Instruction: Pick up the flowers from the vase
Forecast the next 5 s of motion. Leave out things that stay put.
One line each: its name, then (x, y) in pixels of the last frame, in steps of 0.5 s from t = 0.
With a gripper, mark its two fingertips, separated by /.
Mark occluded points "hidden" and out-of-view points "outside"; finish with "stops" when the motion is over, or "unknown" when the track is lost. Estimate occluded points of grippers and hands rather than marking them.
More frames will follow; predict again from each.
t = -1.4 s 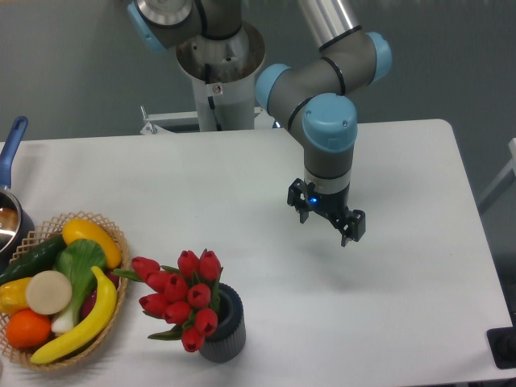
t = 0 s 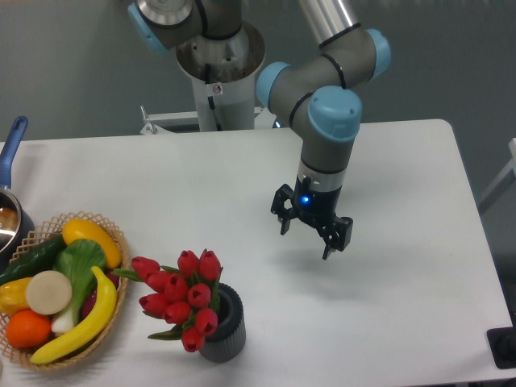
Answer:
red tulip bouquet: (182, 298) (182, 298) (182, 298) (182, 298) (182, 298) (181, 299) (173, 286) (182, 292) (190, 298) (186, 298) (180, 292)
dark grey ribbed vase: (218, 322) (218, 322) (218, 322) (218, 322) (218, 322) (218, 322) (210, 327) (207, 323) (203, 319) stops
gripper: (324, 255)/(286, 233) (301, 256)/(259, 231) (262, 262)/(222, 230) (251, 291)/(213, 252) (230, 304)/(196, 262) (211, 310)/(179, 266) (187, 300)/(183, 293) (192, 302)/(192, 302) (197, 301)/(197, 301) (195, 303)/(195, 303) (183, 297)/(183, 297)

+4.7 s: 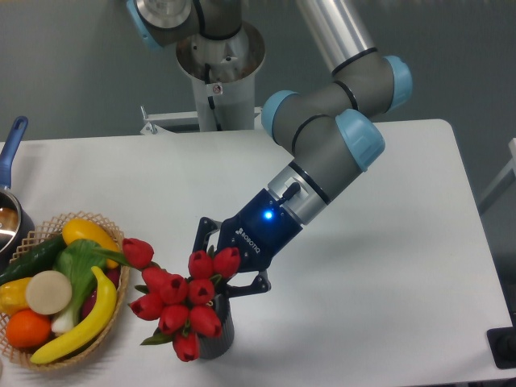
red tulip bouquet: (182, 297) (182, 287) (189, 274) (204, 259) (225, 247) (281, 241) (350, 252) (366, 255) (355, 256) (333, 253) (322, 252)
gripper: (189, 300)/(189, 300) (183, 291)/(183, 291) (192, 283)/(192, 283) (204, 270)/(204, 270) (220, 258)/(220, 258) (276, 252)/(276, 252) (350, 262)/(350, 262) (369, 251)/(369, 251) (364, 243)/(364, 243) (345, 232)/(344, 232) (334, 233)/(334, 233)

